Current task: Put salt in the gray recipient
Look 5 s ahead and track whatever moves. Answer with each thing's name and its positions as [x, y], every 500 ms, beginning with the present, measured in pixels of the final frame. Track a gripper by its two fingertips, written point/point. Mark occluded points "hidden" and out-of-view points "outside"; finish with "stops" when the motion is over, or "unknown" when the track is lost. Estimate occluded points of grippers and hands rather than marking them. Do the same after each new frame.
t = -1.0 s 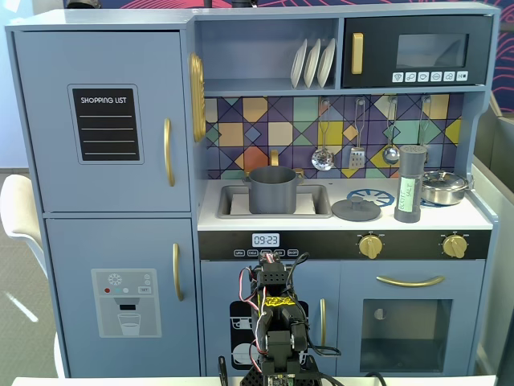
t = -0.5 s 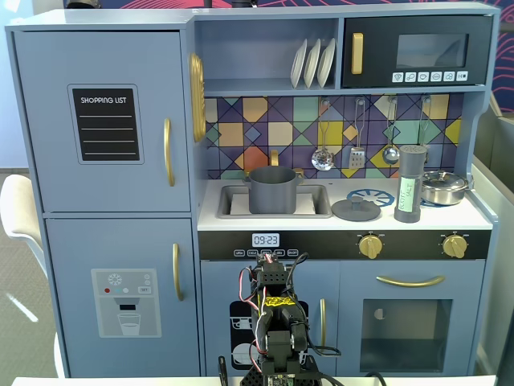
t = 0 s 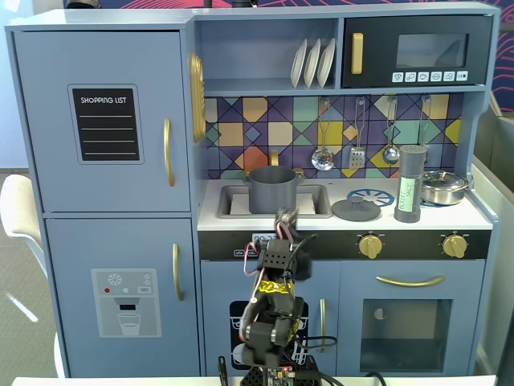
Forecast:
gray salt shaker: [410, 184] [410, 184] [410, 184] [410, 184] [411, 184] [413, 183] [390, 162] [336, 139] [273, 122] [251, 115] [254, 122]
black robot gripper: [308, 257]/[284, 254] [376, 223]/[347, 214] [403, 190]/[373, 189] [422, 187]/[392, 183] [436, 181]/[403, 178] [435, 179]/[405, 176] [407, 166]/[382, 154] [350, 141]/[329, 134] [285, 116]/[265, 125] [262, 107]/[241, 121] [265, 115]/[243, 128]

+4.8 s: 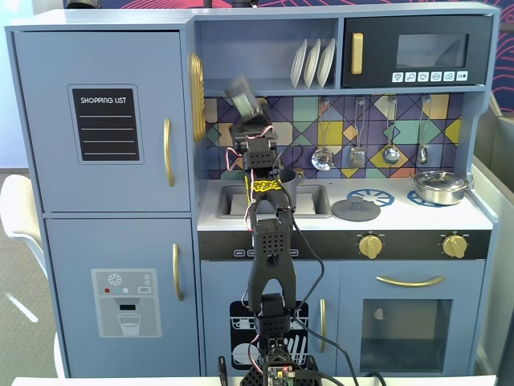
gray salt shaker: [253, 114] [255, 134] [250, 135] [243, 120] [293, 122] [355, 125] [392, 140] [402, 170] [405, 181] [407, 184] [409, 184]
black robot gripper: [264, 106]/[243, 120] [266, 128]/[245, 140] [260, 128]/[240, 140] [254, 111]/[233, 126] [301, 124]/[287, 118] [367, 129]/[349, 118] [409, 138]/[380, 137] [421, 168]/[391, 165] [423, 179]/[394, 176] [426, 185]/[397, 181] [423, 189]/[394, 184]

